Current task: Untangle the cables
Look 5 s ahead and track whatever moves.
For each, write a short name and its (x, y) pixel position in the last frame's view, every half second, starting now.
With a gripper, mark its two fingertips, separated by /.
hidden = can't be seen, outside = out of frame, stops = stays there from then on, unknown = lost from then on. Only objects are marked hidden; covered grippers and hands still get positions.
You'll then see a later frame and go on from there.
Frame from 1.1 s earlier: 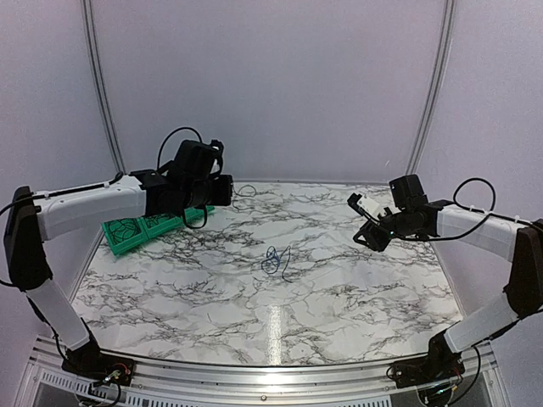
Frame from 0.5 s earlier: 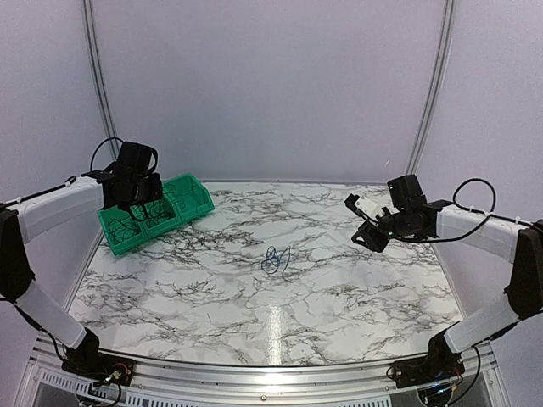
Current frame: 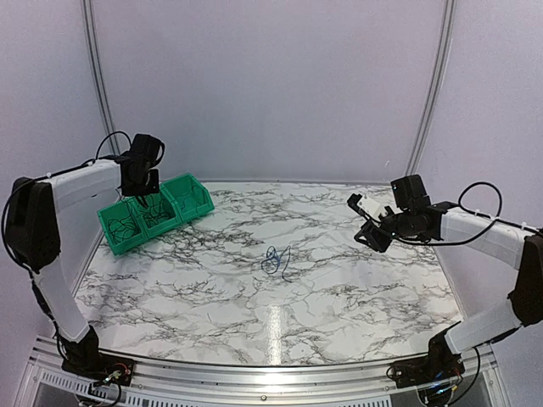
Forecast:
robot's left gripper: (141, 186)/(141, 186) (148, 190)/(148, 190) (132, 187)/(132, 187) (143, 193)/(143, 193) (159, 193)/(159, 193) (164, 210)/(165, 210) (154, 189)/(164, 189) (216, 201)/(229, 203) (239, 254)/(251, 253) (250, 257)/(261, 256) (261, 259)/(271, 258)
robot's right gripper: (355, 239)/(362, 229) (357, 239)/(364, 230) (355, 240)/(362, 231) (355, 242)/(362, 232) (354, 244)/(361, 234) (354, 246)/(360, 236) (354, 246)/(360, 236) (341, 257)/(346, 247) (302, 254)/(307, 248) (288, 255)/(291, 250) (288, 255)/(288, 255)

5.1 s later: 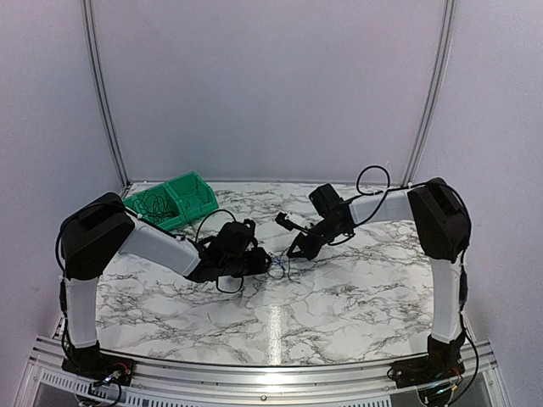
blue cable: (278, 264) (274, 256) (268, 248) (263, 240) (217, 192) (209, 165) (175, 158) (180, 170) (189, 194) (191, 200) (192, 199)
robot's left gripper: (262, 262)/(270, 260) (253, 263)/(253, 263) (213, 254)/(213, 254) (192, 248)/(192, 248) (199, 174)/(199, 174) (179, 124)/(179, 124) (174, 106)/(174, 106) (169, 124)/(169, 124) (179, 170)/(179, 170) (186, 189)/(187, 189) (179, 187)/(188, 186)
robot's right gripper: (288, 256)/(288, 256) (292, 254)/(292, 254) (325, 234)/(325, 234) (335, 233)/(335, 233) (331, 228)/(335, 222) (340, 235)/(345, 226) (340, 238)/(344, 230) (340, 240)/(344, 231) (339, 241)/(344, 233) stops

